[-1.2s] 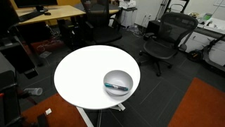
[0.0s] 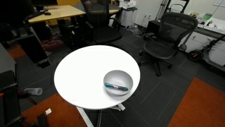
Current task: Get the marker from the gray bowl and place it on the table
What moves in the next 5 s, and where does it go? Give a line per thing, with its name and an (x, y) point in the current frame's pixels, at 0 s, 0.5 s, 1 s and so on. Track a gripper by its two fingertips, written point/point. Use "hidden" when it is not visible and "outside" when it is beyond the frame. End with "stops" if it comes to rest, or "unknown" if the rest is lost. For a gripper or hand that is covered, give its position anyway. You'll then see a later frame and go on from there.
gripper: (47, 65)/(37, 48) (76, 57)/(69, 41) (98, 62)/(94, 47) (108, 73)/(105, 58) (111, 81)/(109, 67) (116, 85)/(116, 71) (117, 87)/(119, 75) (119, 90)/(121, 78) (119, 92)/(121, 82) (119, 91)/(120, 87) (120, 90)/(121, 87)

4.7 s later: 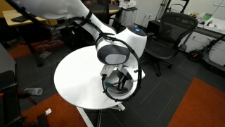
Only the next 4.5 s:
teal marker: (116, 87) (120, 81) (120, 72) (113, 61) (104, 56) (98, 55) (95, 59) (96, 65) (96, 66) (96, 67)
gripper: (120, 90)/(120, 88) (122, 87)/(123, 84) (125, 75)/(125, 72) (119, 62)/(118, 60) (108, 55)/(106, 54) (99, 54)/(97, 53) (99, 59)/(97, 58) (100, 65)/(98, 63) (105, 63)/(98, 60) (107, 55)/(98, 51)

